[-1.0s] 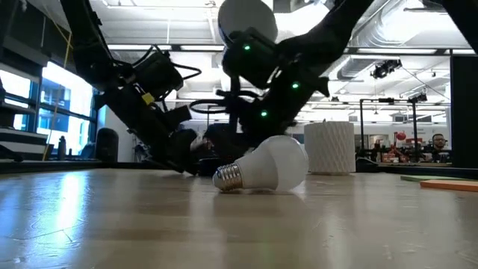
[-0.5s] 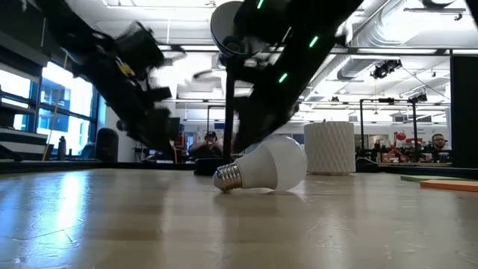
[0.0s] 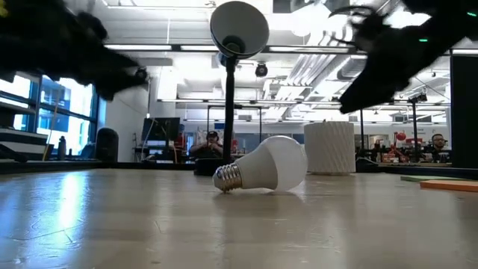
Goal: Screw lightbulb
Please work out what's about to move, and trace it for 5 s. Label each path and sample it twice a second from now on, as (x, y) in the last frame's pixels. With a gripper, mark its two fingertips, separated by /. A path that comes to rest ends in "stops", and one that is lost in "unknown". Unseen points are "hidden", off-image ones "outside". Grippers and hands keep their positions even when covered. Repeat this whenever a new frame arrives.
robot's left gripper: (150, 86)/(143, 71) (131, 60)/(124, 45) (128, 75)/(121, 61) (129, 84)/(122, 71) (121, 73)/(121, 73) (128, 85)/(128, 85) (129, 92)/(129, 92) (123, 69)/(123, 69) stops
robot's right gripper: (334, 106)/(335, 113) (376, 51)/(365, 72) (394, 39)/(378, 61) (388, 52)/(374, 74) (390, 49)/(389, 50) (386, 56)/(386, 57) (385, 59)/(385, 60) (387, 57)/(386, 57) (386, 57)/(385, 58) (383, 60)/(383, 61) (383, 60)/(383, 61)

